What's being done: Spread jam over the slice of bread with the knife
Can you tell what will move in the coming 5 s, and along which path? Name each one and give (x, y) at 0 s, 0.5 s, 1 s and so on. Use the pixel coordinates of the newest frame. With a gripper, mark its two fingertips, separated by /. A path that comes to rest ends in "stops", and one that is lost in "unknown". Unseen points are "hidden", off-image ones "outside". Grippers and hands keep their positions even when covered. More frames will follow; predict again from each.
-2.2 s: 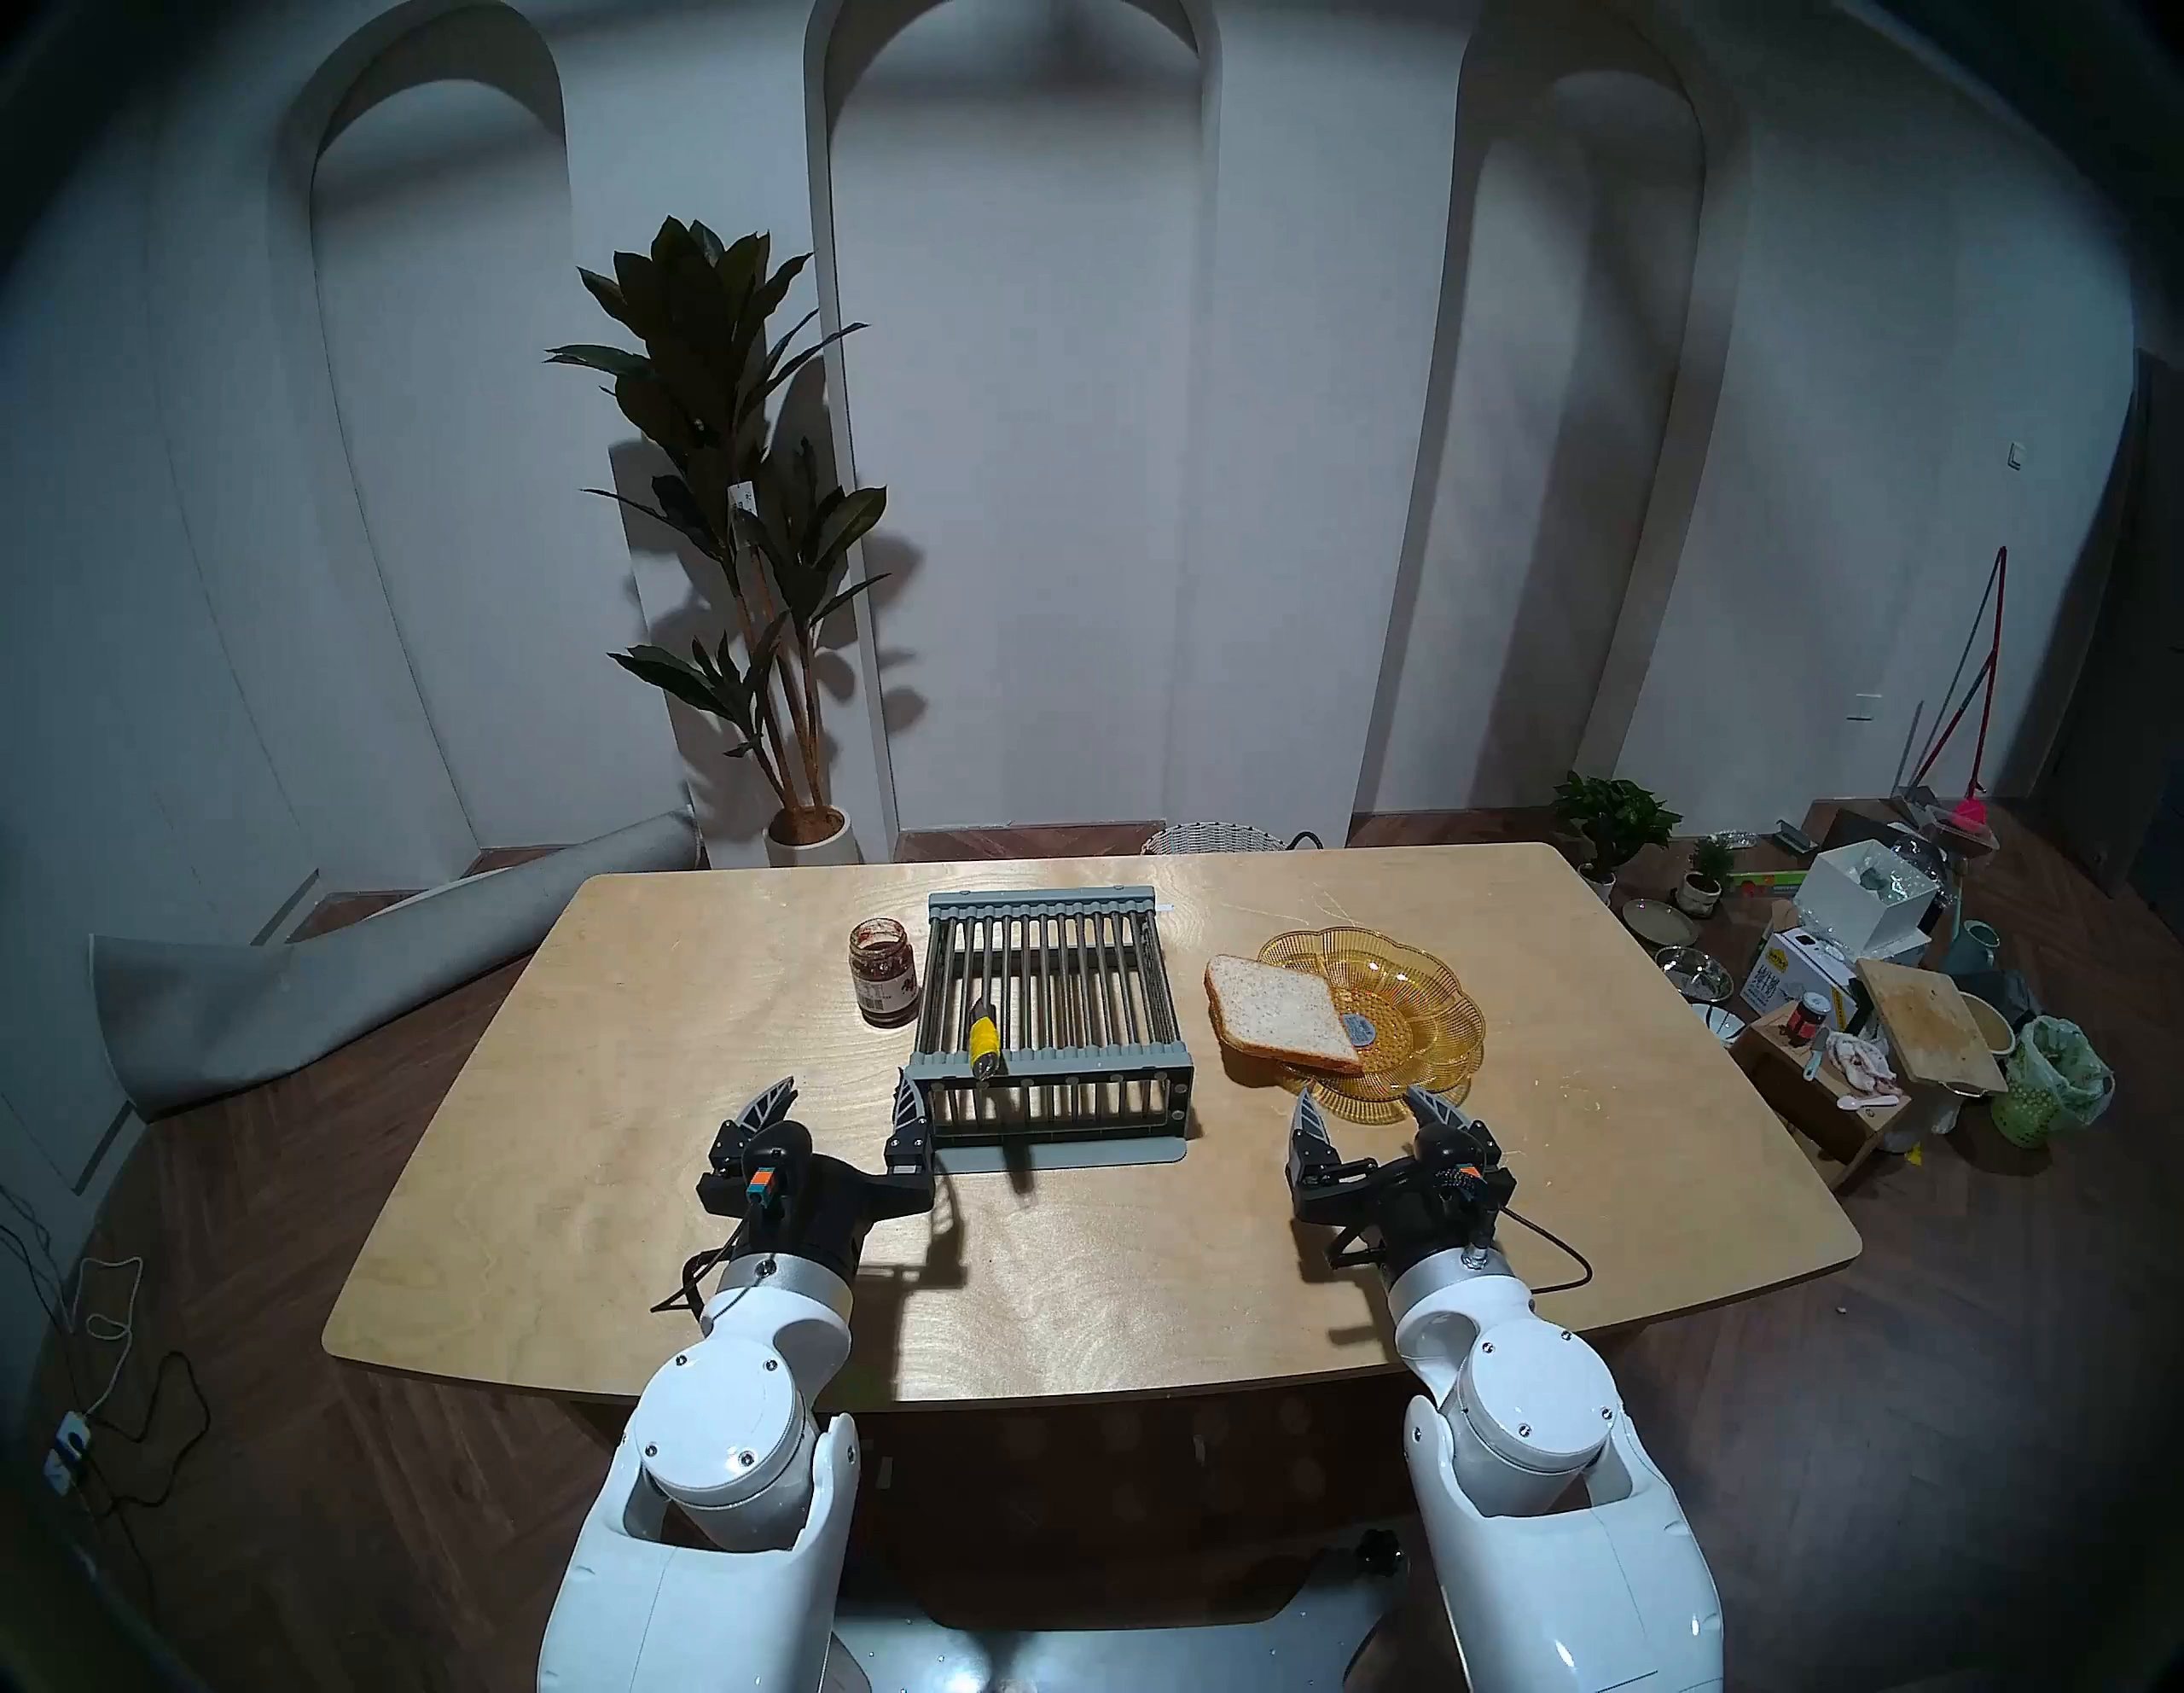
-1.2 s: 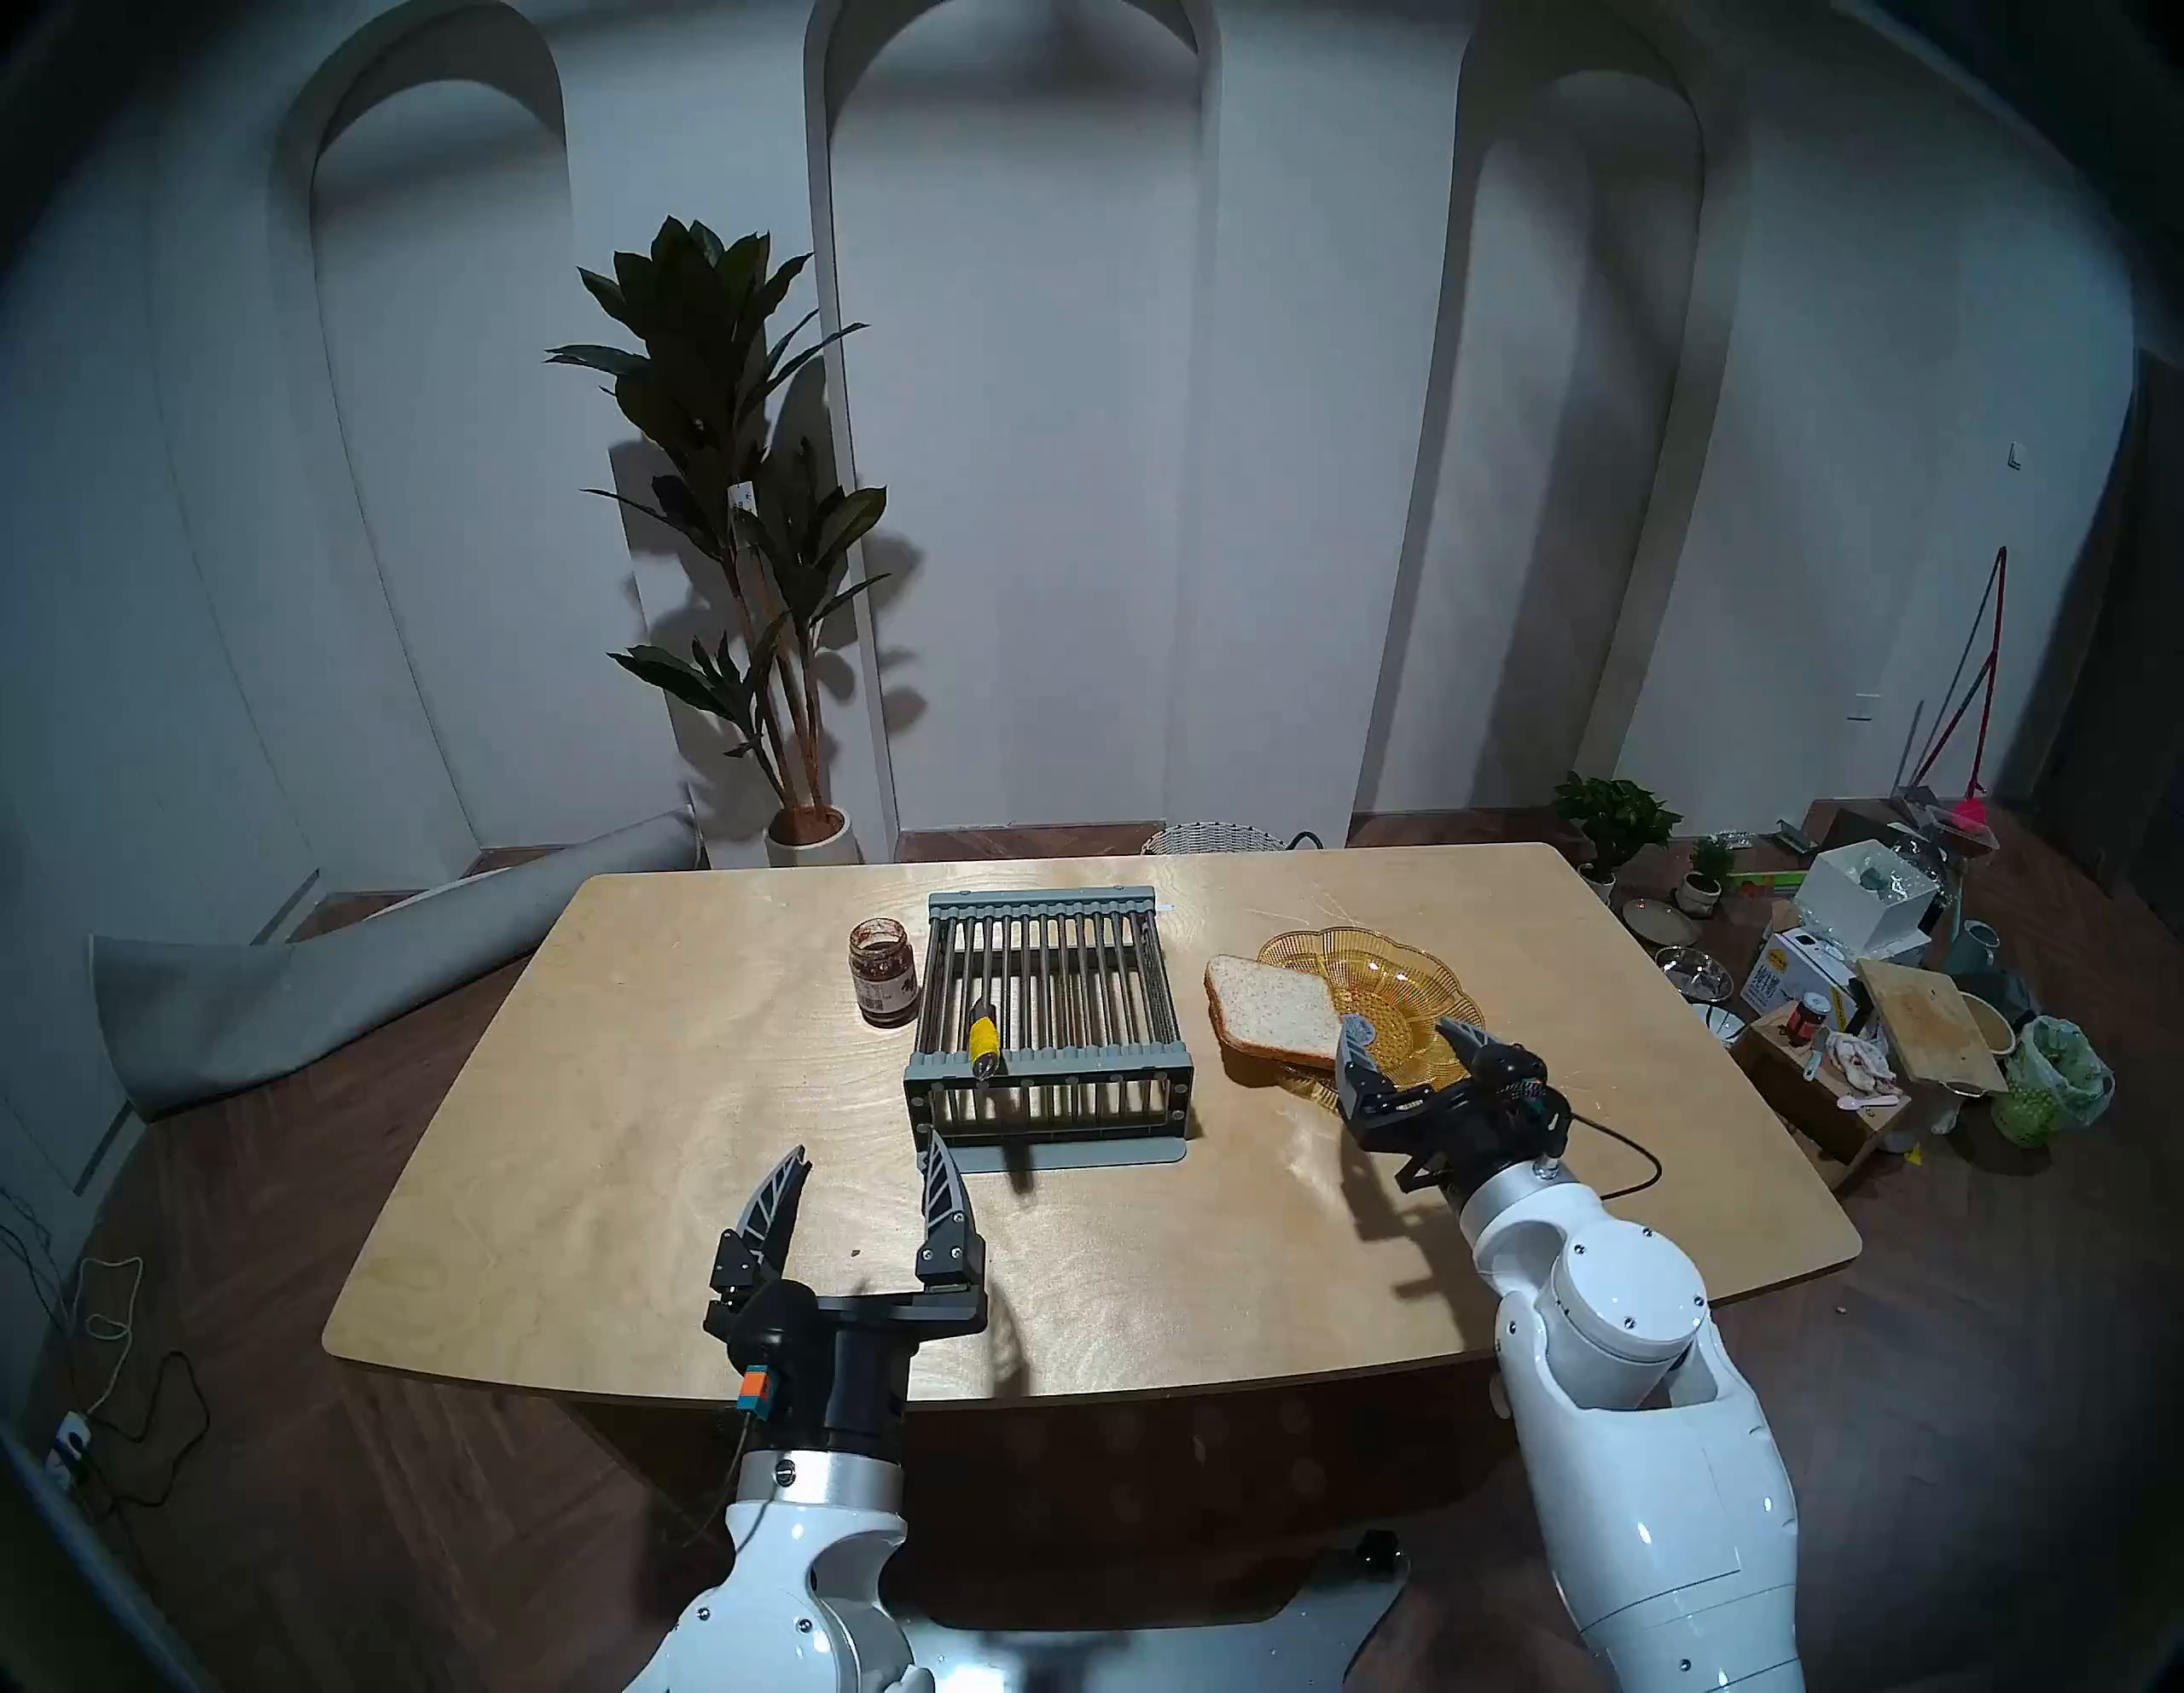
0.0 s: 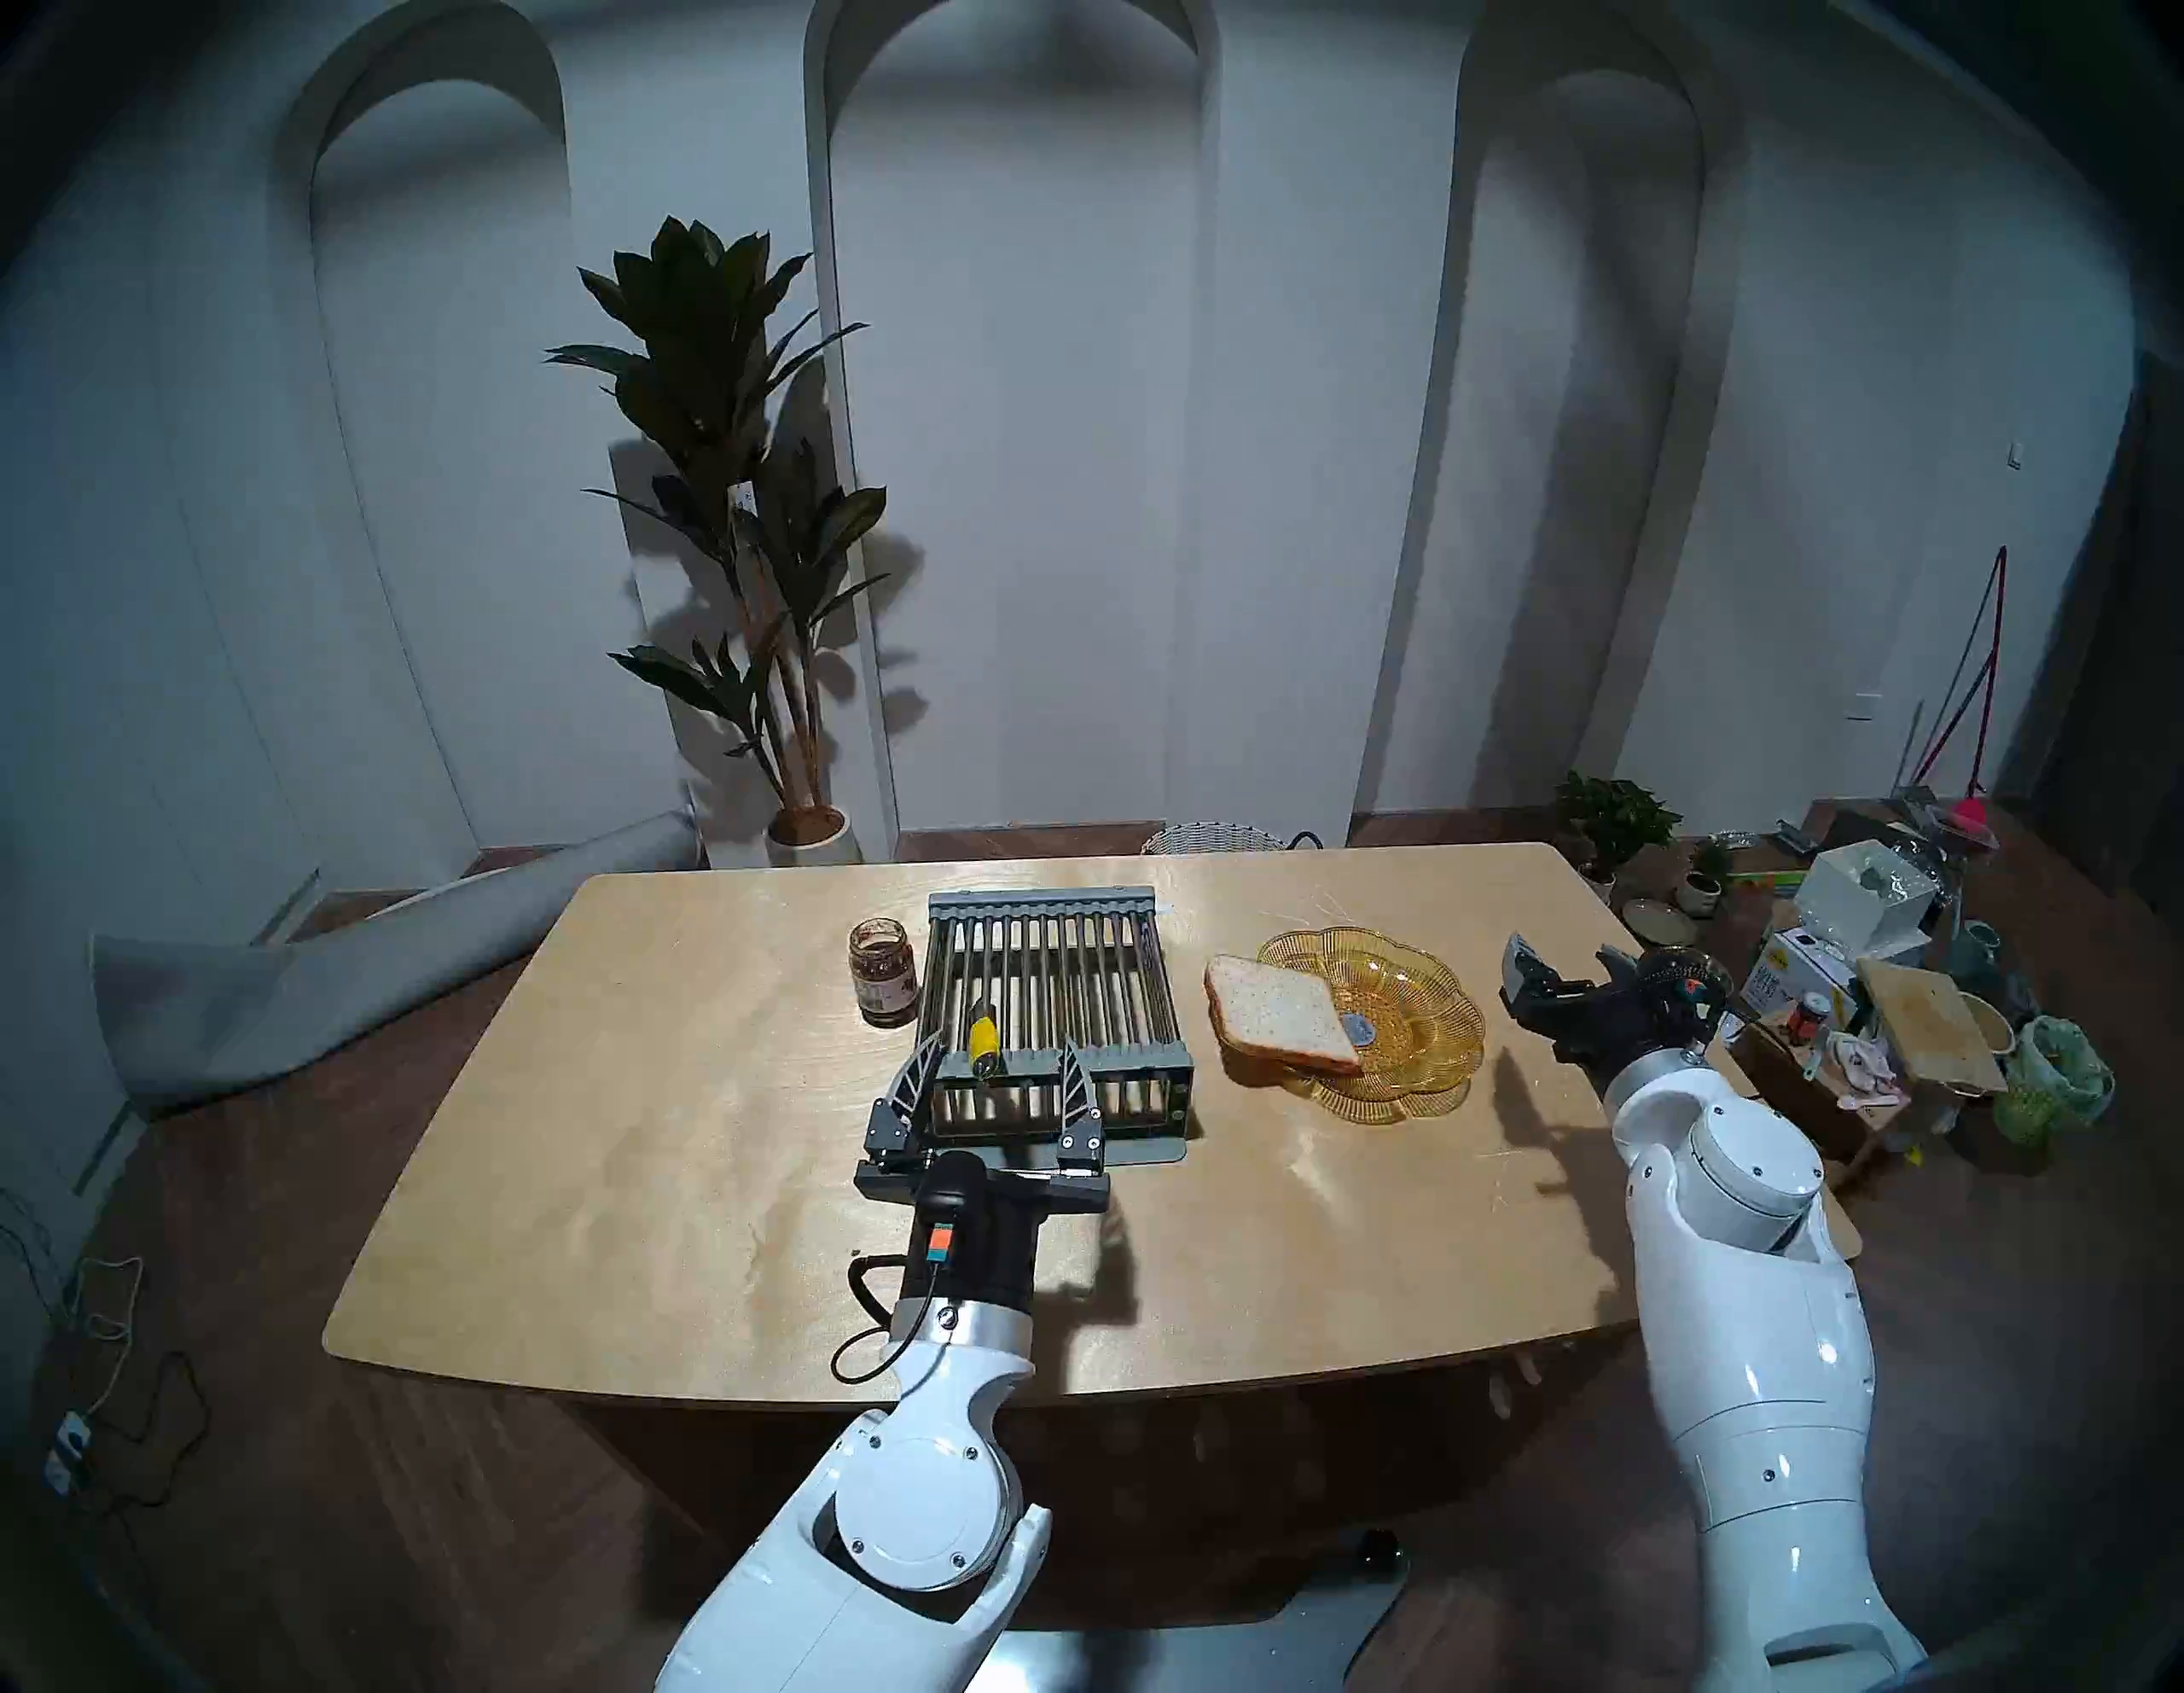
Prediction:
knife with yellow handle: (996, 1092) (996, 1092) (996, 1092) (996, 1092) (996, 1092) (1005, 1087) (1016, 1075) (1020, 1051) (1023, 990) (1016, 894) (956, 839)
grey metal rack: (1048, 1021) (1048, 1021) (1048, 1021) (1048, 1021) (1048, 1021) (1058, 1017) (1074, 1019) (1084, 1030) (1093, 1035) stops
robot's left gripper: (938, 1038)/(1057, 1042) (933, 1027)/(1047, 1018) (919, 1030)/(1031, 1004) (942, 1029)/(1050, 1000) (932, 1029)/(1033, 999) (950, 1026)/(1007, 1008) (989, 1003)/(1004, 1000) (1001, 960)/(1011, 958) (998, 906)/(1008, 904) (1001, 797)/(1010, 794) (939, 746)/(948, 745)
robot's right gripper: (1585, 940)/(1500, 930) (1604, 905)/(1521, 889) (1618, 887)/(1536, 868) (1615, 878)/(1534, 858) (1616, 876)/(1535, 855) (1621, 876)/(1540, 855) (1625, 878)/(1544, 856) stops

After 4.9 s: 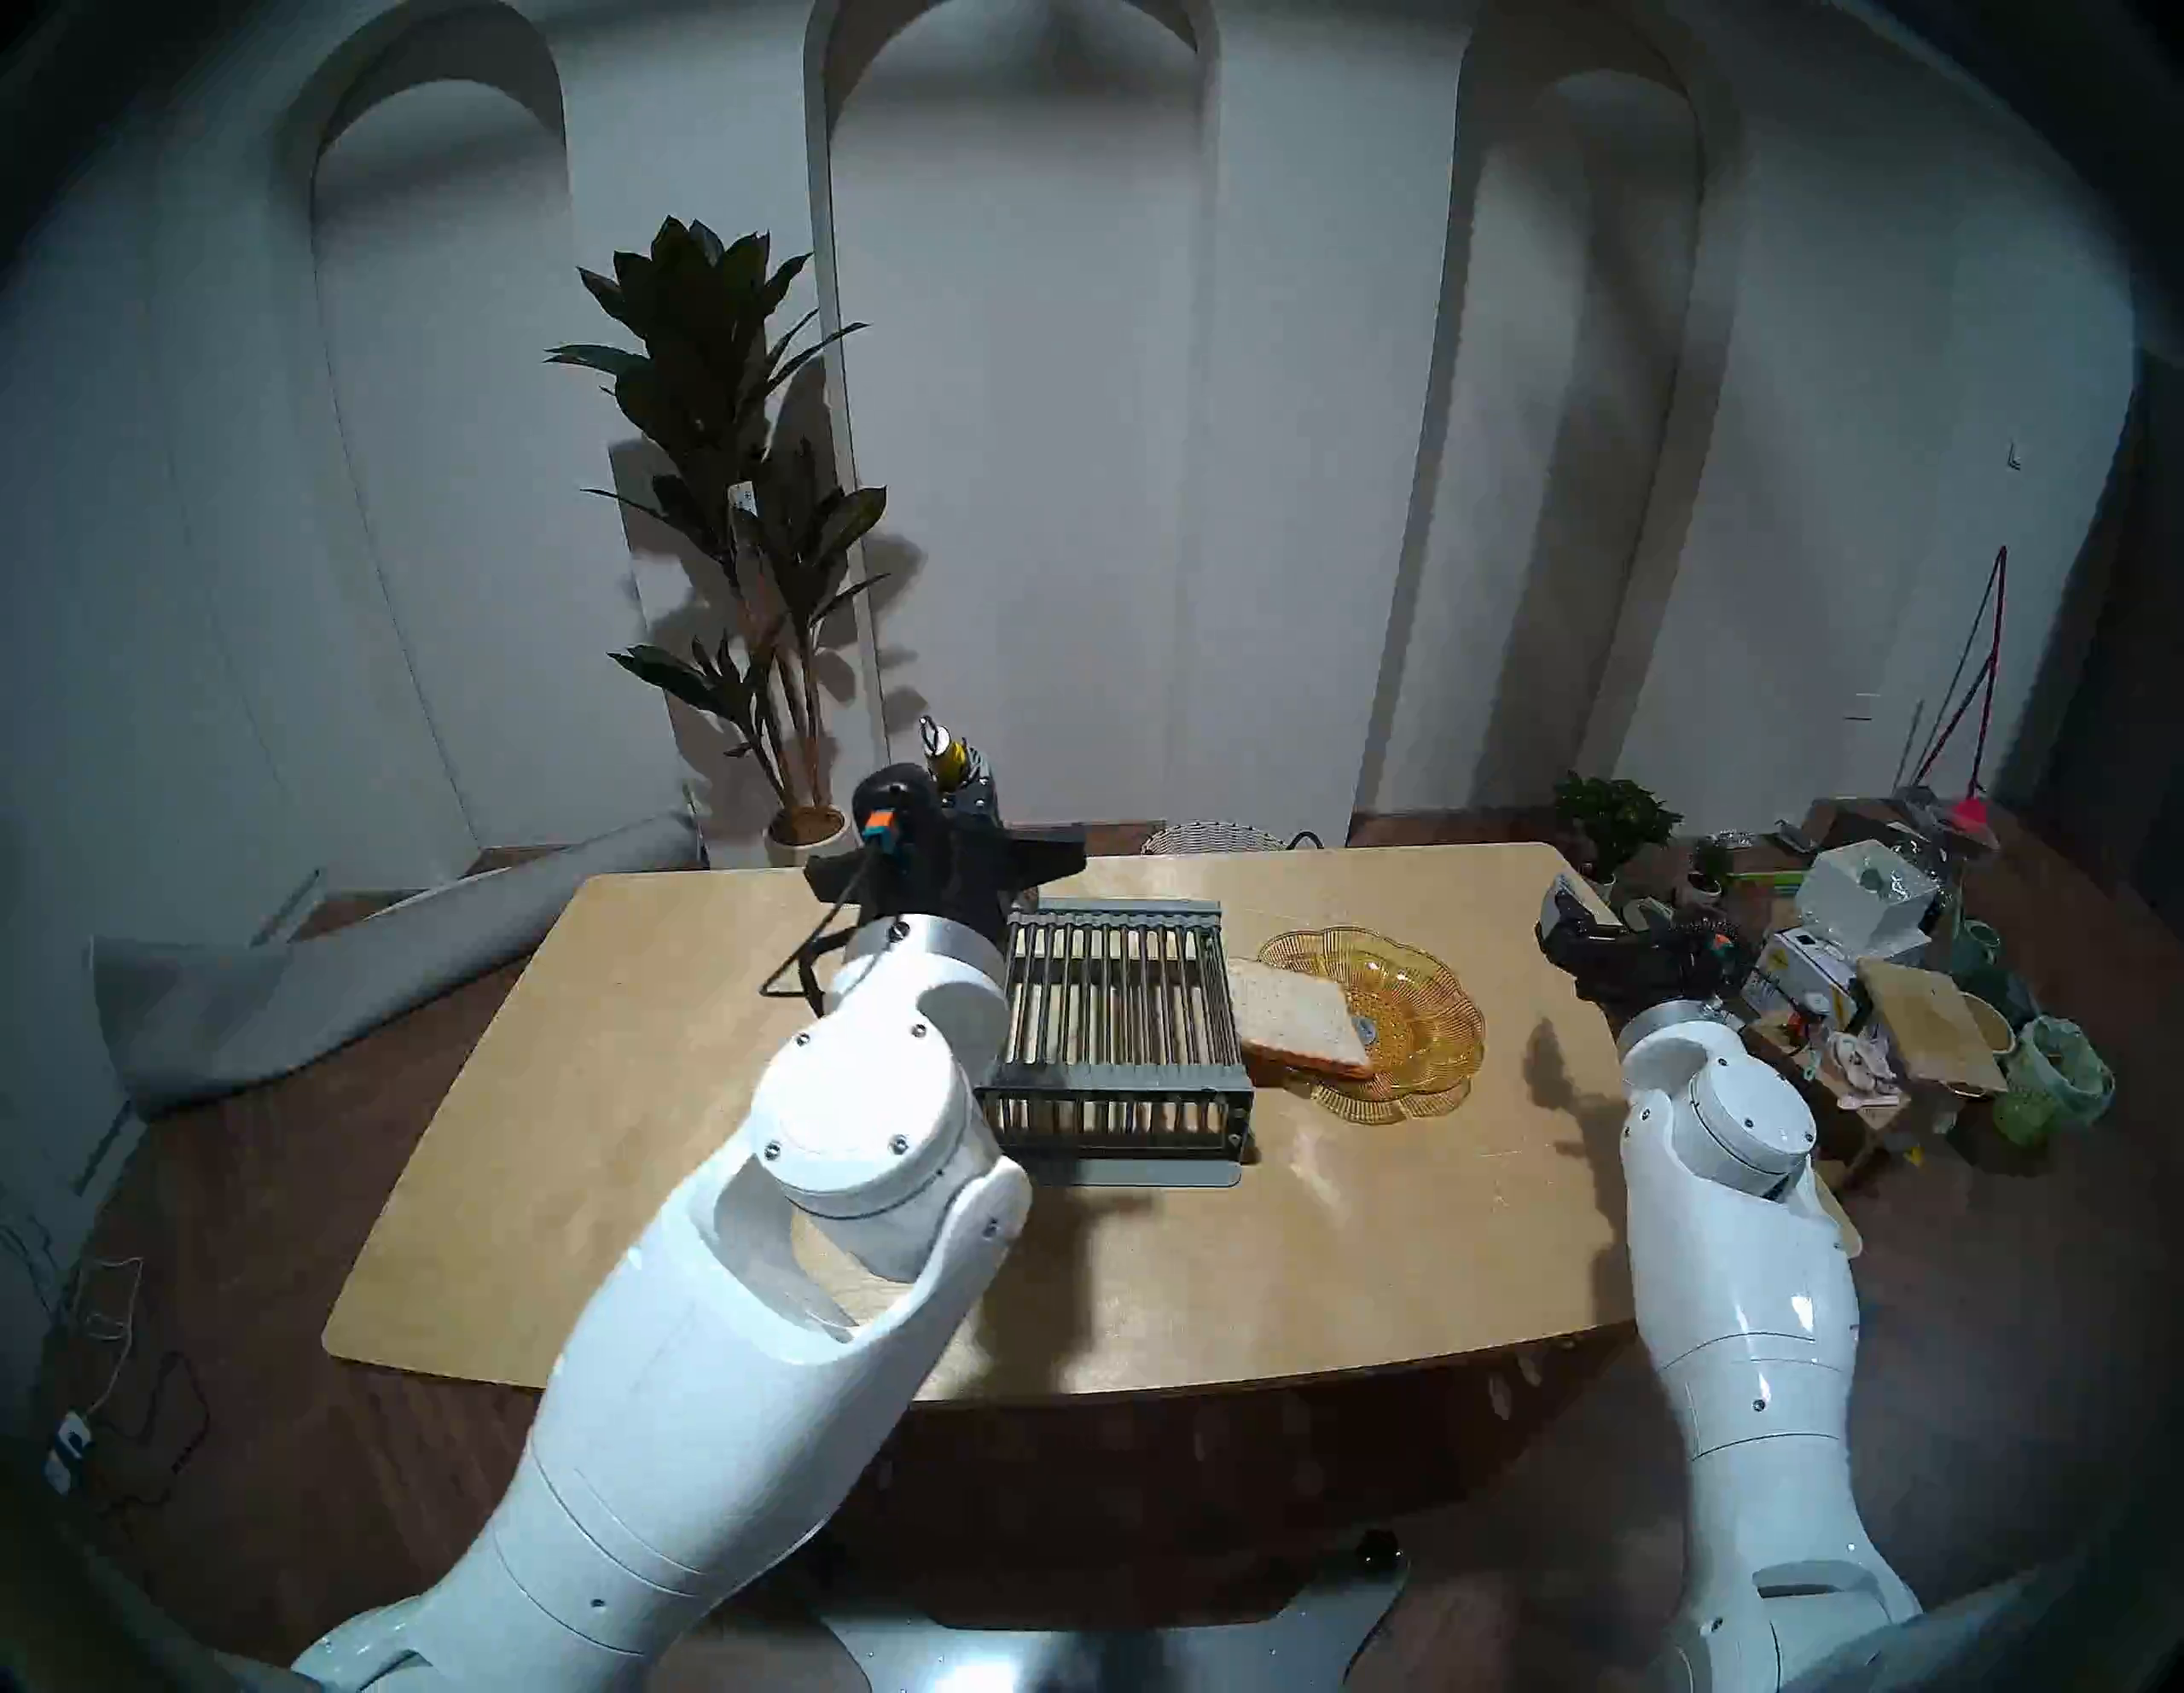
knife with yellow handle: (973, 840) (892, 835) (839, 815) (841, 817) (870, 808) (882, 798) (889, 789) (894, 786) (892, 810) (892, 836) (901, 863)
robot's left gripper: (955, 751)/(964, 750) (869, 745)/(878, 745) (823, 733)/(830, 734) (827, 735)/(834, 736) (872, 732)/(878, 734) (885, 723)/(891, 725) (908, 726)/(914, 728) (899, 711)/(905, 713) (892, 746)/(898, 748) (902, 763)/(908, 765) (911, 794)/(917, 797)
robot's right gripper: (1630, 892)/(1547, 869) (1640, 865)/(1550, 842) (1665, 833)/(1569, 812) (1662, 827)/(1565, 812) (1661, 845)/(1564, 832) (1664, 854)/(1569, 841) (1646, 847)/(1551, 836) (1630, 840)/(1536, 829) stops

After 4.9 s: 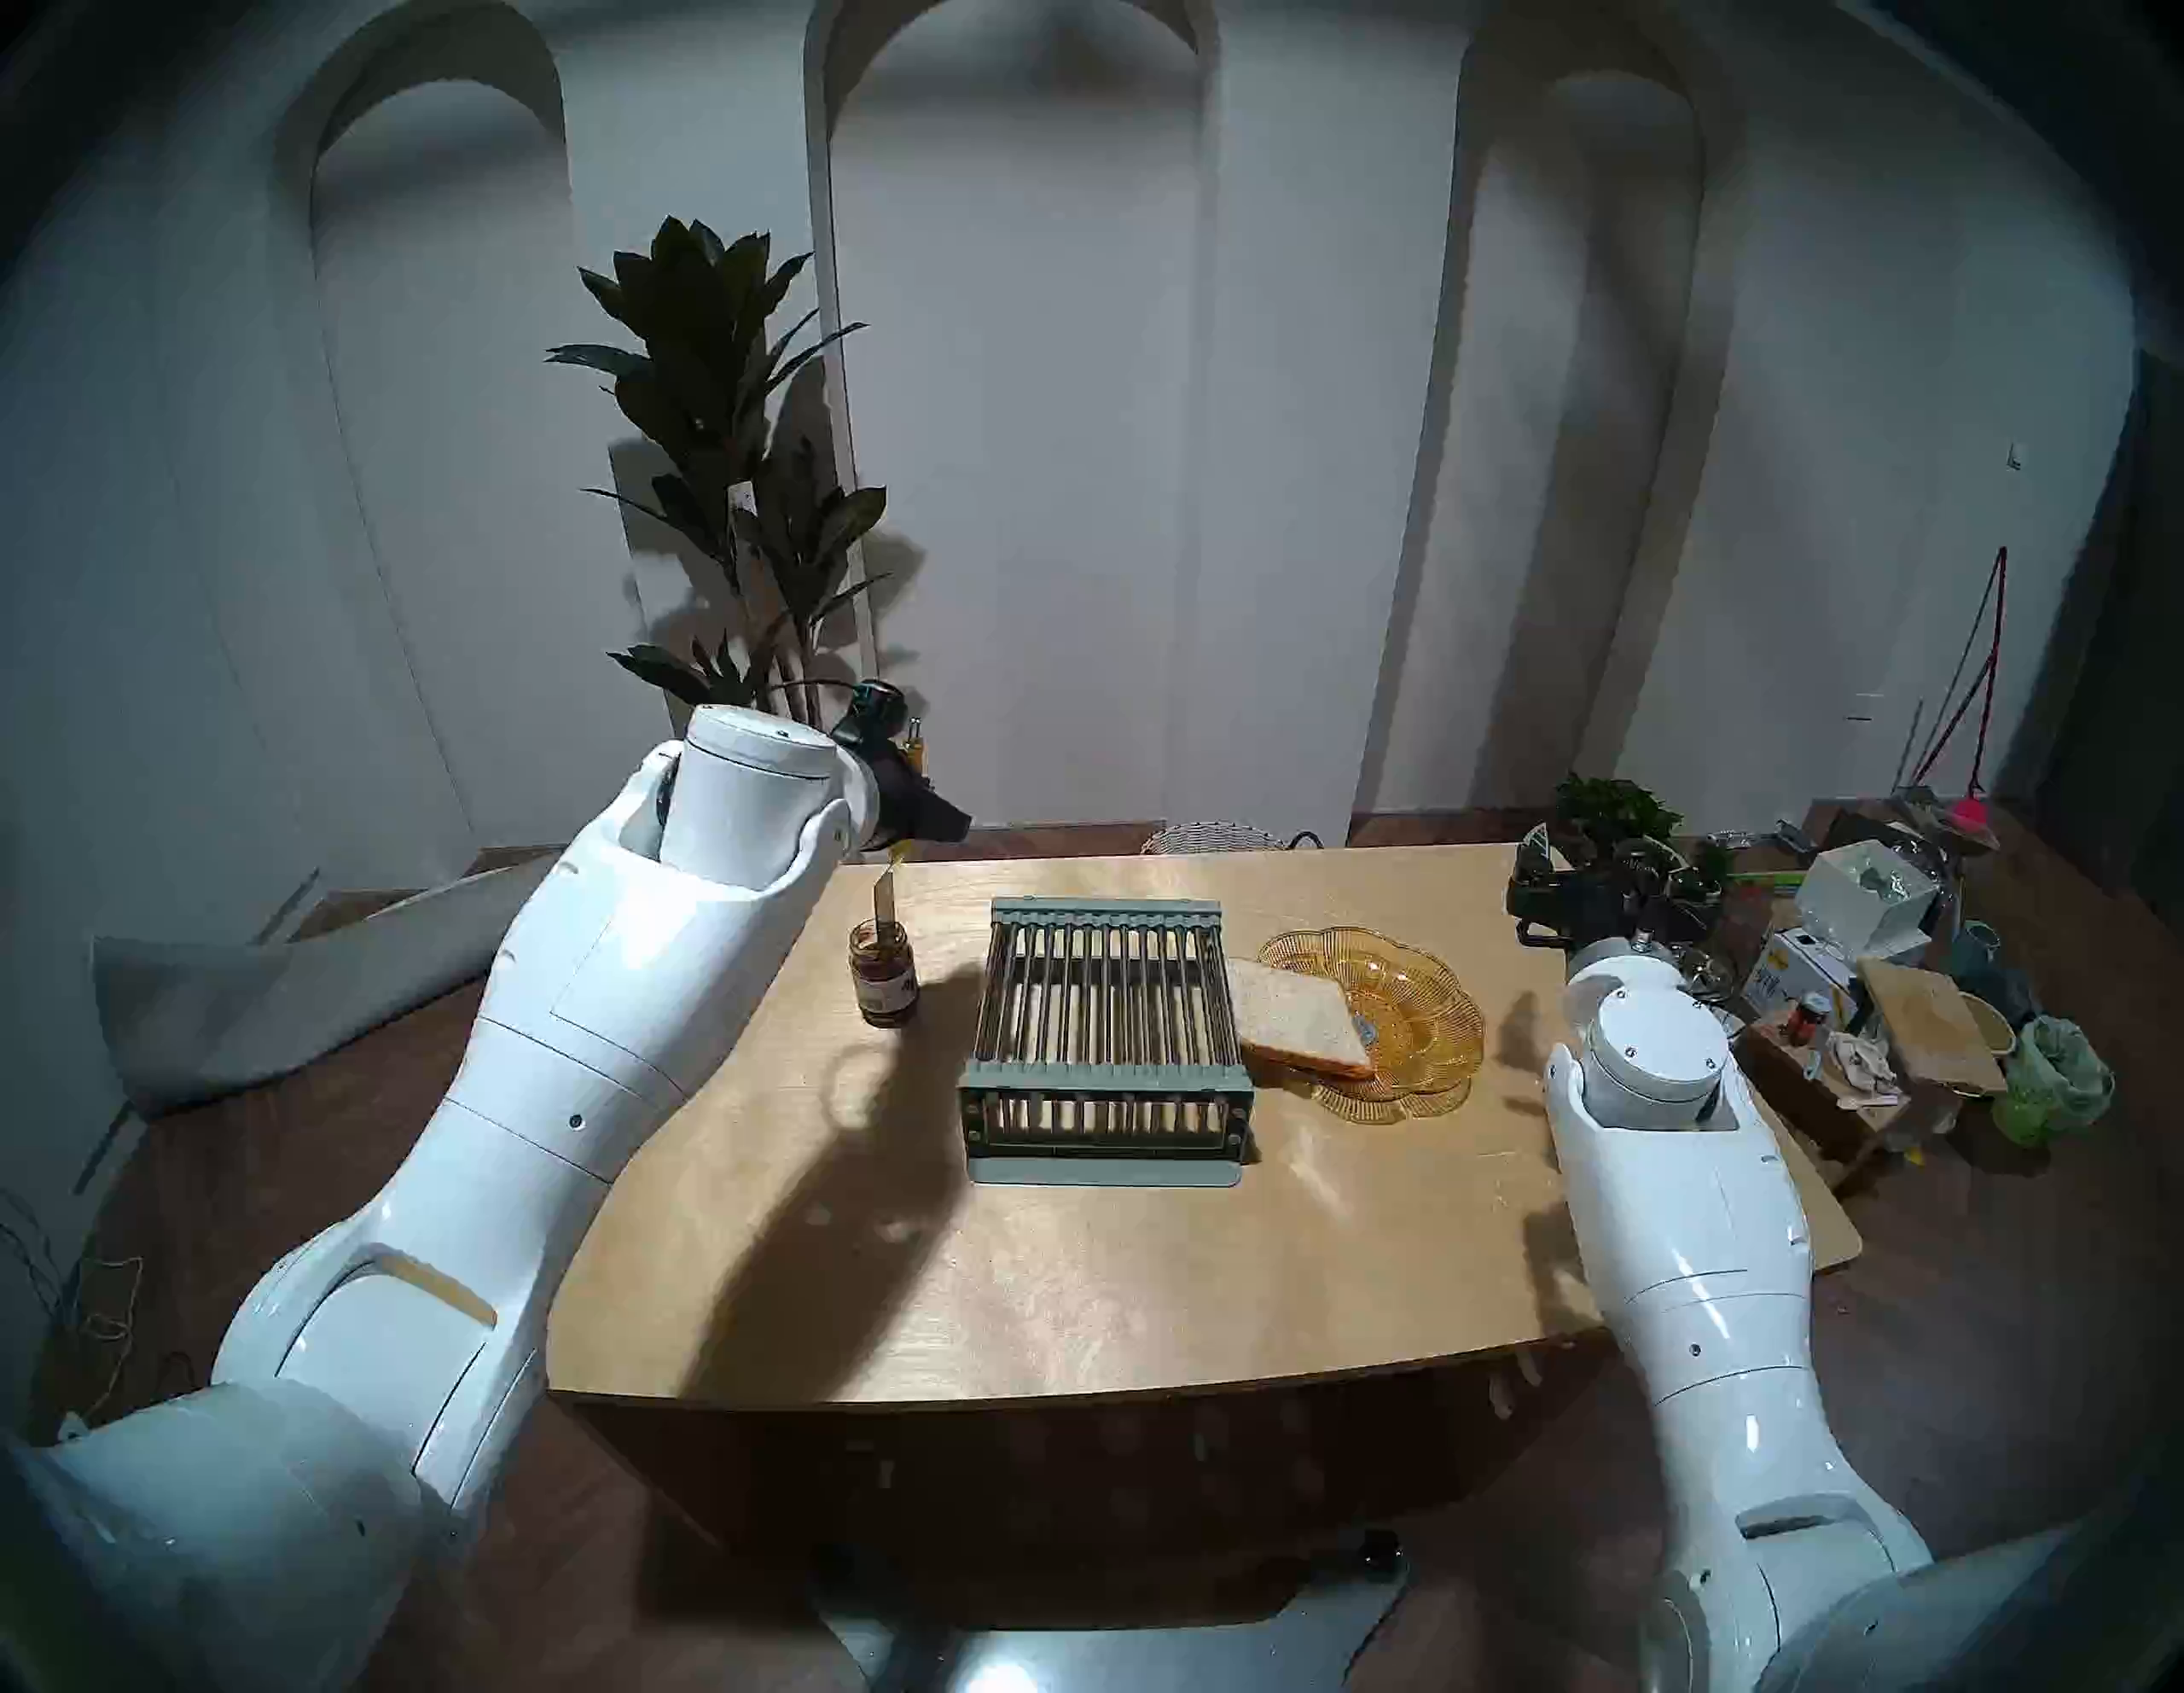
robot's left gripper: (907, 785)/(913, 787) (932, 826)/(938, 829) (947, 836)/(952, 839) (949, 844)/(954, 847) (940, 844)/(946, 847) (937, 833)/(942, 837) (939, 816)/(944, 820) (946, 812)/(951, 817) (972, 813)/(977, 818) (987, 813)/(992, 818) (1007, 792)/(1012, 797)

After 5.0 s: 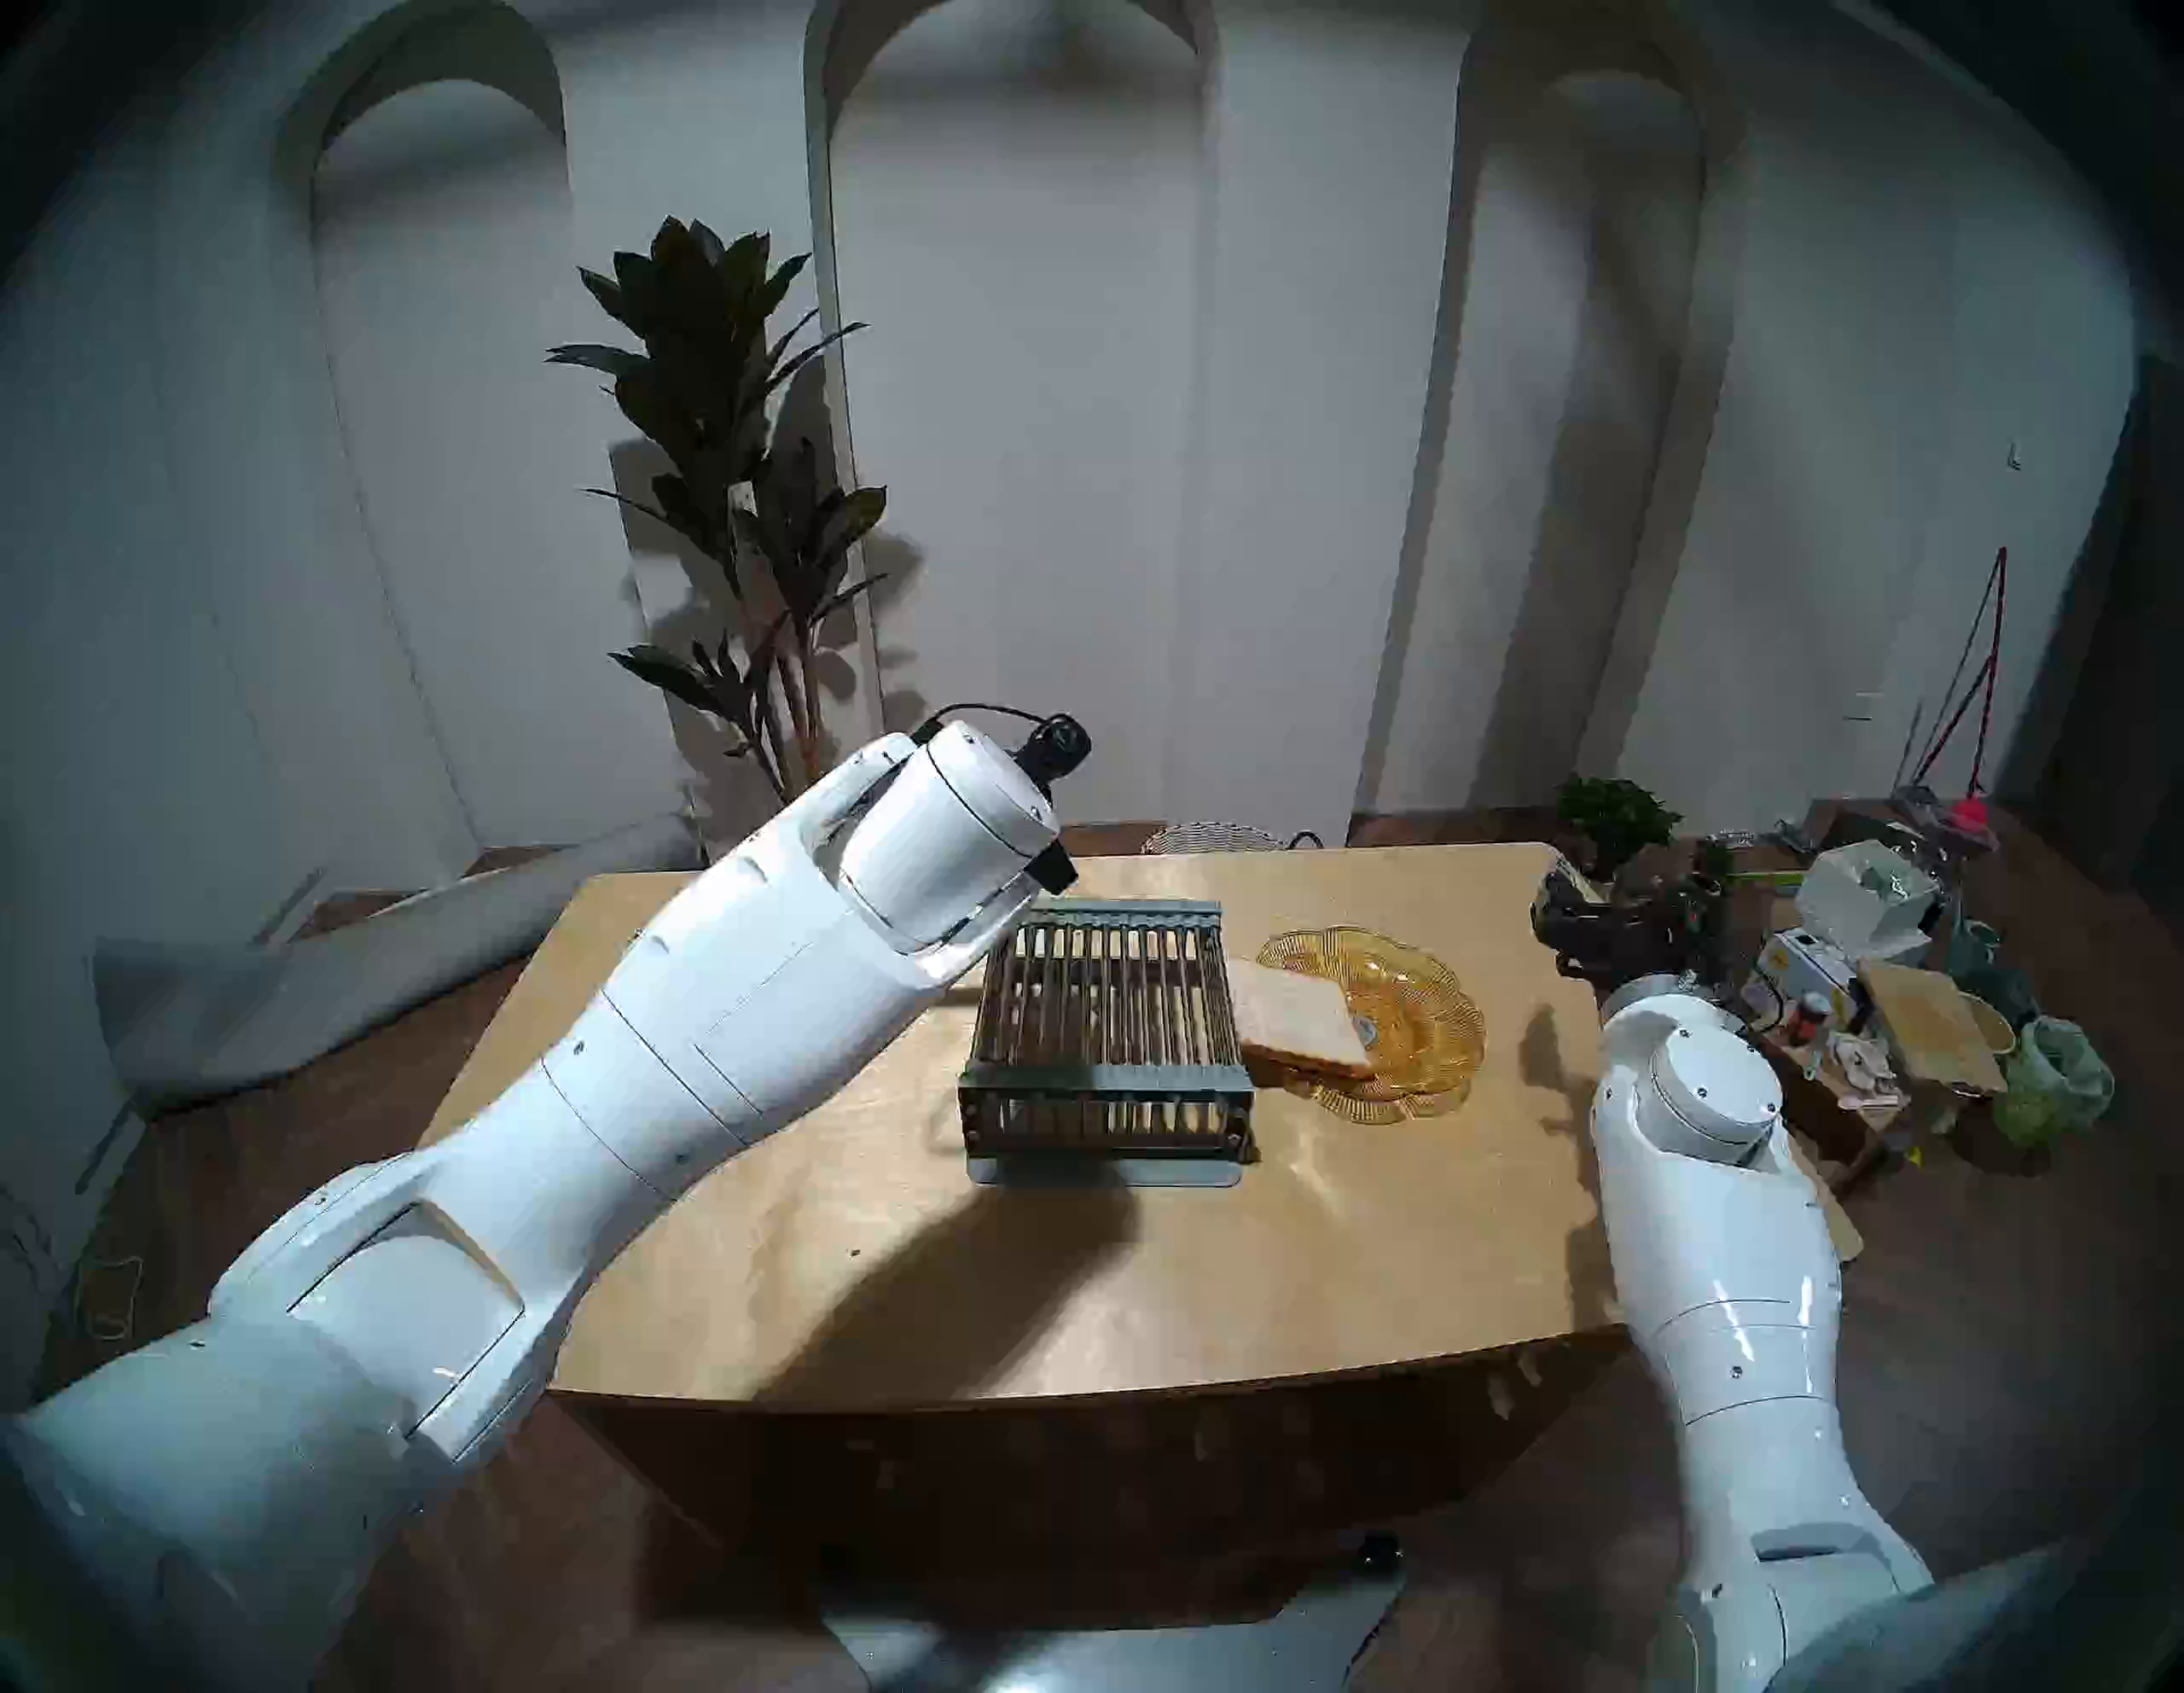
knife with yellow handle: hidden hidden hidden hidden hidden (1278, 715) (1265, 755) (1266, 817) (1275, 874) (1271, 899) (1267, 911)
robot's left gripper: (1007, 792)/(1012, 797) (1034, 770)/(1039, 775) (1056, 696)/(1061, 702) (1169, 623)/(1176, 629) (1262, 594)/(1269, 598) (1299, 617)/(1306, 618) (1251, 663)/(1259, 663) (1232, 715)/(1238, 714) (1258, 808)/(1265, 807) (1233, 837)/(1239, 836) (1232, 851)/(1238, 850)
robot's right gripper: (1635, 871)/(1546, 850) (1638, 872)/(1551, 852) (1635, 871)/(1548, 853) (1654, 832)/(1563, 829) (1694, 871)/(1607, 873) (1698, 957)/(1616, 947) (1651, 996)/(1577, 971) (1579, 1013)/(1513, 984) (1561, 1022)/(1492, 997) (1556, 1017)/(1484, 996) (1547, 1015)/(1473, 997)

